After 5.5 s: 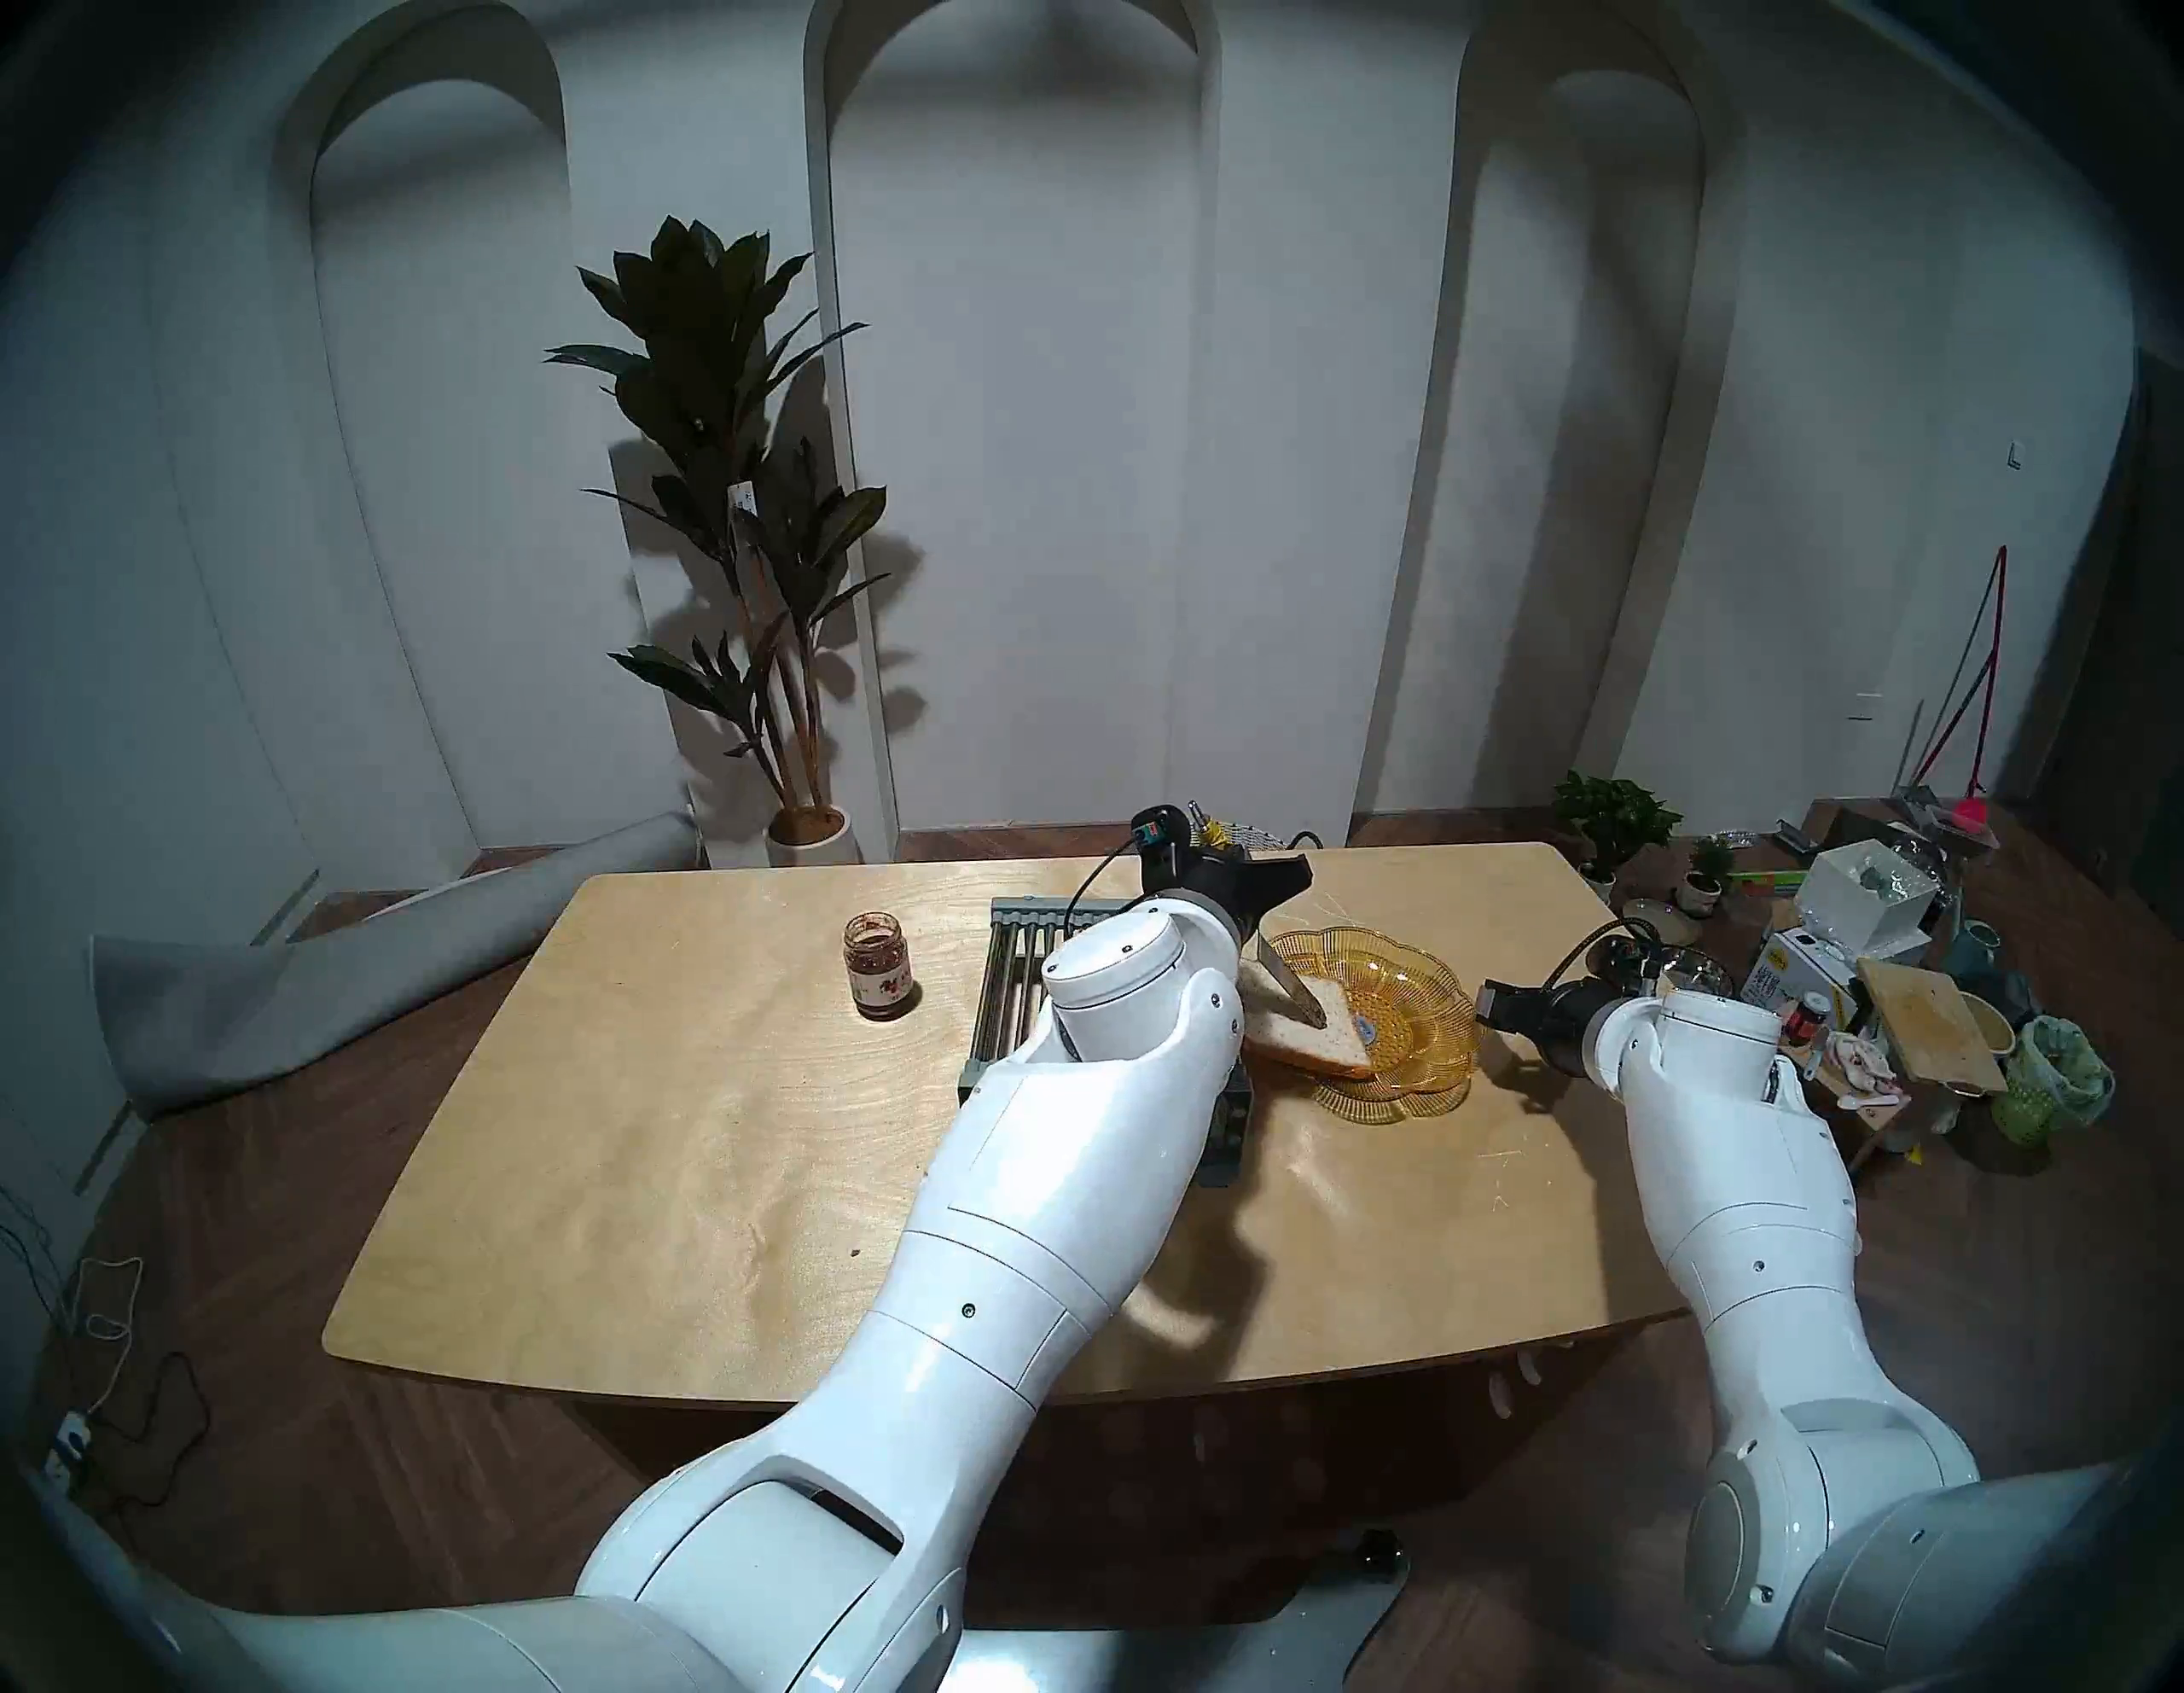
knife with yellow handle: (1263, 922) (1263, 922) (1269, 950) (1262, 960) (1255, 971) (1248, 975) (1235, 971) (1223, 965) (1210, 959) stops
grey metal rack: (1106, 1038) (1106, 1038) (1106, 1038) (1106, 1038) (1106, 1038) (1103, 1038) (1094, 1037) (1081, 1036) (1067, 1035) stops
slice of bread: (1297, 1021) (1297, 1021) (1300, 1021) (1300, 1023) (1300, 1024) (1294, 1024) (1279, 1024) (1265, 1024) (1252, 1024) stops
amber glass plate: (1368, 1021) (1368, 1021) (1368, 1021) (1368, 1021) (1368, 1021) (1364, 1021) (1350, 1021) (1337, 1021) (1323, 1021) stops
robot's left gripper: (1226, 849)/(1232, 847) (1219, 837)/(1224, 835) (1226, 874)/(1231, 872) (1214, 875)/(1219, 874) (1197, 888)/(1203, 887) (1195, 889)/(1201, 888) (1173, 880)/(1181, 879) stops
robot's right gripper: (1542, 1009)/(1468, 992) (1533, 1002)/(1459, 985) (1539, 1001)/(1466, 985) (1550, 1006)/(1475, 989) (1561, 1002)/(1487, 983) (1560, 1000)/(1487, 978) (1551, 1002)/(1478, 981) (1515, 1028)/(1446, 1002) (1436, 1013)/(1371, 987) (1415, 1032)/(1375, 1016) (1403, 1027)/(1388, 1022)

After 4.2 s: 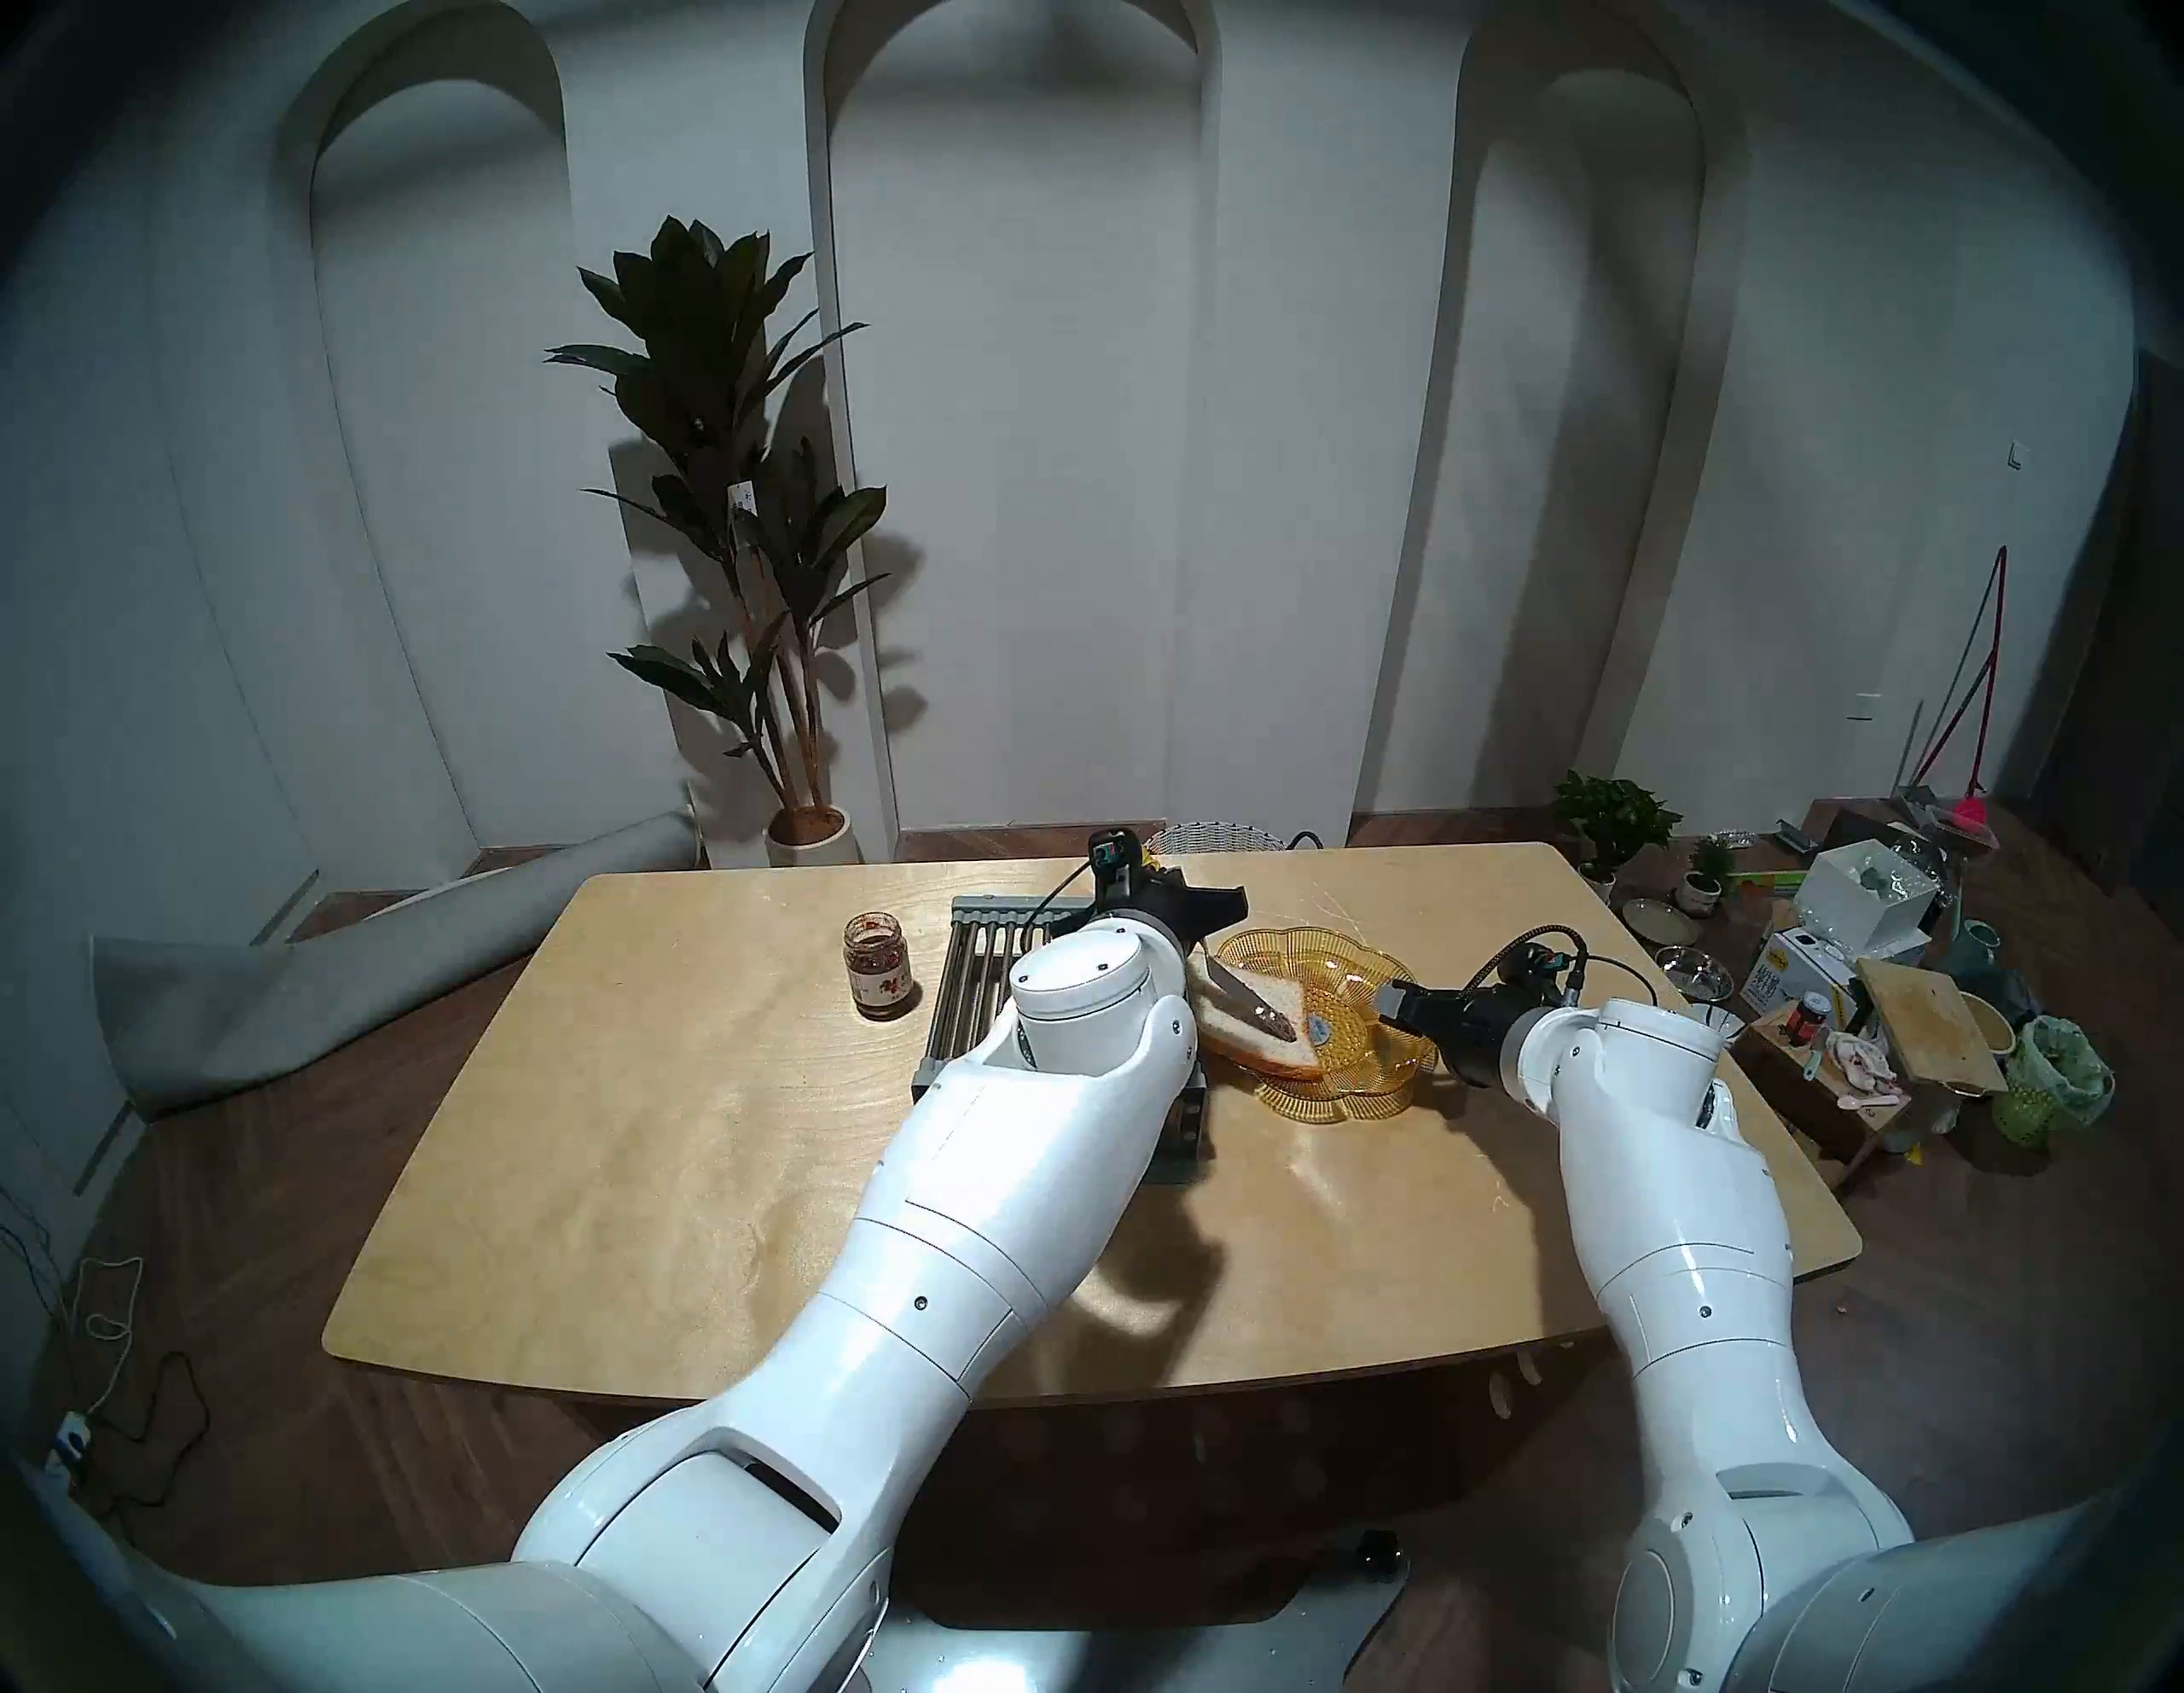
robot's right gripper: (1428, 1020)/(1362, 994) (1406, 1031)/(1383, 1022) (1398, 1025)/(1395, 1023) (1405, 1023)/(1403, 1022) stops

